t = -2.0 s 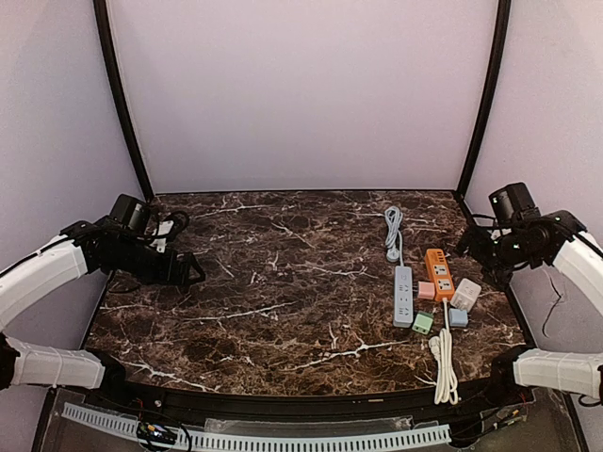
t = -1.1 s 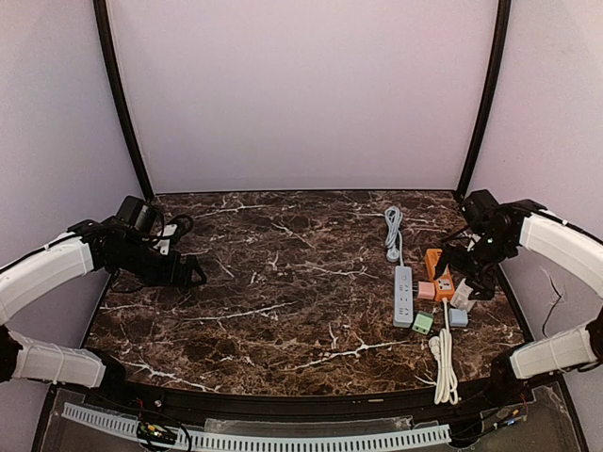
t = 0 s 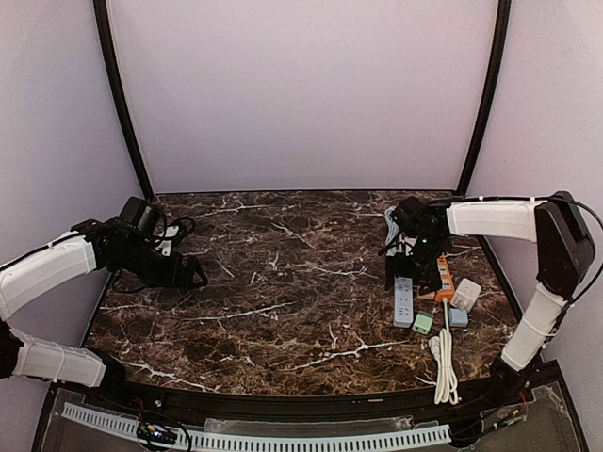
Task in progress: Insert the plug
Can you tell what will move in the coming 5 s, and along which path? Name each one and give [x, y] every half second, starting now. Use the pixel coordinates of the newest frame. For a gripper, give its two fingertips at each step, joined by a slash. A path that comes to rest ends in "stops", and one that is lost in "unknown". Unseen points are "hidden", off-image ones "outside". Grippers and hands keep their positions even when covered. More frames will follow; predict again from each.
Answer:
light blue power strip: [403, 296] [402, 297] [362, 295] [313, 307] [294, 310] stops
robot's right gripper: [386, 289]/[419, 293] [390, 300]/[409, 300] [354, 299]/[370, 297] [298, 314]/[315, 309] [279, 322]/[304, 317] [284, 304]/[321, 298] [357, 250]/[397, 255] [403, 276]/[437, 283] [407, 284]/[438, 296] [407, 268]/[425, 294] [423, 275]/[432, 299]

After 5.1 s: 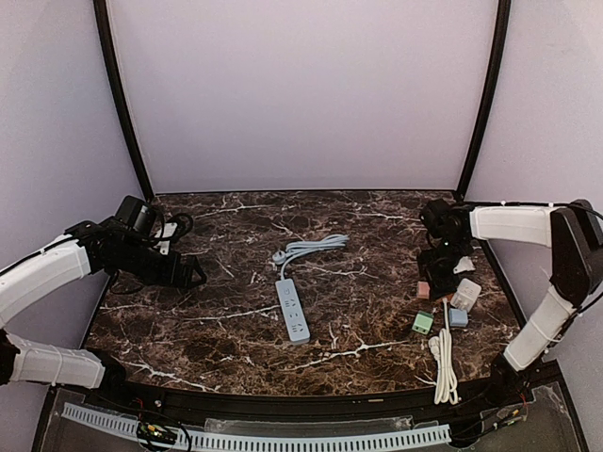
pink plug: [426, 290] [423, 289] [406, 274] [378, 246] [347, 223] [324, 208] [308, 212] [296, 226] [287, 237] [278, 244] [275, 247]
robot's left gripper: [175, 278]/[206, 280] [175, 278]/[206, 280] [175, 278]/[206, 280] [175, 277]/[205, 278] [168, 256]/[198, 256] [170, 231]/[198, 226] [192, 228]/[213, 214] [219, 240]/[234, 223] [244, 245]/[256, 232] [270, 245]/[281, 237] [283, 249]/[288, 246]
robot's right gripper: [424, 277]/[433, 299] [422, 283]/[427, 296] [410, 270]/[419, 282] [368, 244]/[382, 251] [342, 221]/[358, 222] [320, 212]/[336, 207] [302, 223]/[316, 211] [293, 240]/[306, 226] [282, 249]/[293, 233] [276, 257]/[286, 240] [276, 261]/[285, 244]

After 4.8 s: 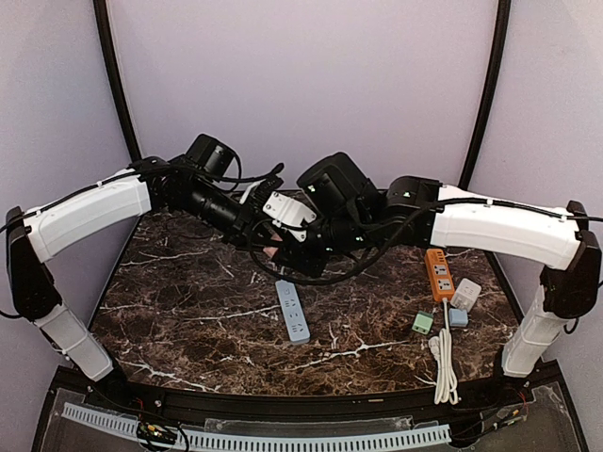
pink plug: [275, 247] [275, 248] [275, 247] [274, 248] [270, 250] [262, 256] [273, 263] [282, 275] [281, 288] [283, 295] [284, 298]
robot's left gripper: [281, 249]/[288, 245] [284, 249]/[288, 247] [284, 248]/[289, 246] [283, 247]/[287, 244] [274, 247]/[279, 245] [259, 252]/[266, 249] [271, 258]/[281, 254] [279, 272]/[289, 269] [277, 285]/[287, 282] [279, 292]/[289, 289] [279, 294]/[289, 291]
robot's right gripper: [275, 260]/[284, 243] [276, 261]/[286, 244] [277, 260]/[288, 241] [275, 264]/[298, 229] [299, 249]/[335, 215] [330, 228]/[371, 205] [361, 230]/[401, 217] [380, 238]/[418, 226] [361, 250]/[395, 238] [363, 249]/[397, 236] [365, 250]/[399, 238]

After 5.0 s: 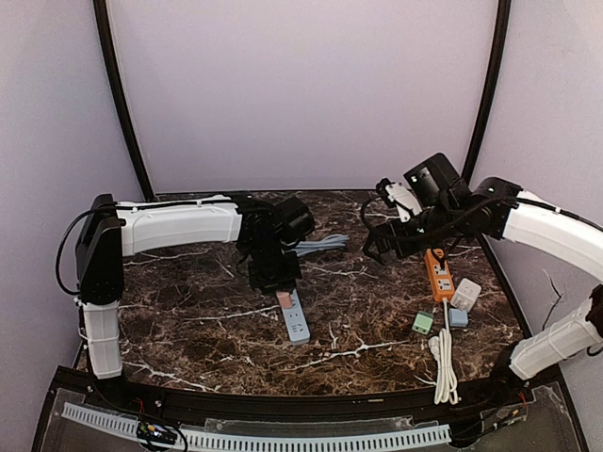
light blue power strip: [292, 310] [292, 310] [292, 310] [292, 310] [292, 310] [288, 311] [275, 310] stops
pink plug: [284, 299] [284, 299] [284, 299] [284, 298] [284, 298] [281, 298] [270, 297] stops
robot's left gripper: [279, 294]/[289, 291] [279, 295]/[288, 293] [279, 295]/[289, 292] [278, 294]/[288, 291] [279, 294]/[288, 291] [276, 293]/[286, 291] [265, 292]/[275, 291] [267, 296]/[277, 295] stops
robot's right gripper: [365, 250]/[399, 238] [370, 252]/[405, 240] [370, 253]/[405, 241] [371, 255]/[405, 242] [371, 257]/[406, 244] [371, 257]/[406, 244] [371, 258]/[405, 245] [371, 261]/[406, 248] [372, 262]/[407, 249] [379, 261]/[415, 247] [381, 262]/[417, 248]

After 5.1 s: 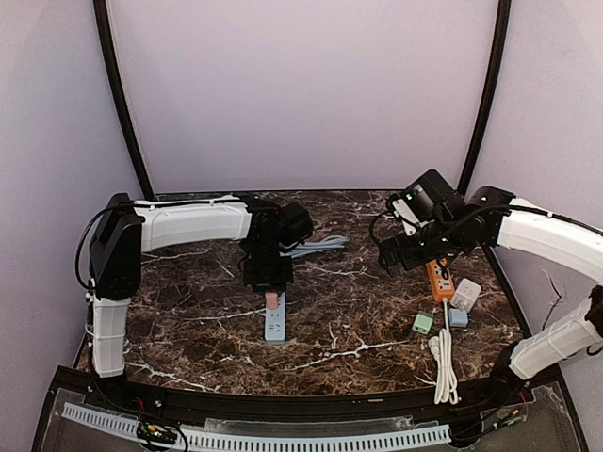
robot's left gripper: [269, 297]/[278, 296] [268, 300]/[278, 299] [269, 298]/[278, 298] [254, 306]/[293, 306] [246, 280]/[288, 278] [238, 246]/[280, 252] [248, 232]/[286, 247] [254, 239]/[288, 255] stops
robot's right gripper: [381, 262]/[417, 248] [382, 263]/[418, 249] [383, 262]/[419, 248] [385, 259]/[421, 245] [385, 258]/[422, 244] [390, 255]/[430, 251] [400, 274]/[442, 278] [406, 303]/[444, 313] [401, 305]/[435, 315] [408, 312]/[437, 322] [412, 310]/[435, 318]

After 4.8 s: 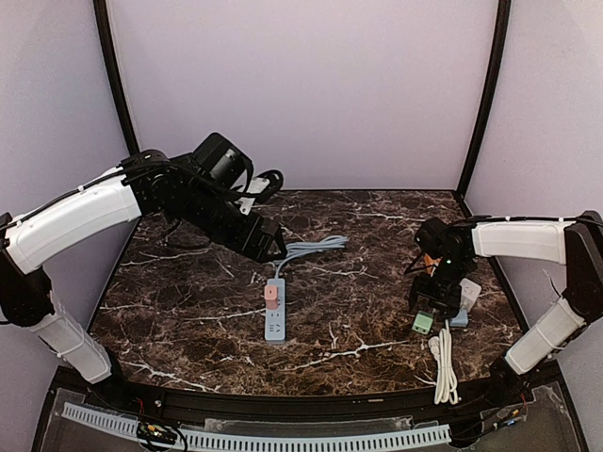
green plug: [423, 323] [423, 323] [422, 322] [417, 311] [405, 277] [392, 236] [382, 206] [379, 207] [378, 216] stops
robot's left gripper: [253, 243]/[285, 255] [253, 243]/[285, 255] [253, 243]/[285, 255] [251, 241]/[283, 254] [240, 232]/[274, 245] [253, 217]/[287, 221] [282, 204]/[313, 194] [319, 217]/[349, 206] [339, 219]/[366, 208] [356, 221]/[379, 211] [365, 226]/[381, 220]
robot's right gripper: [411, 310]/[437, 319] [415, 314]/[433, 320] [417, 318]/[432, 323] [411, 308]/[426, 314] [399, 266]/[412, 276] [390, 218]/[398, 235] [383, 197]/[387, 215] [382, 197]/[385, 216] [381, 207]/[383, 226] [375, 210]/[377, 229] [376, 208]/[378, 227]

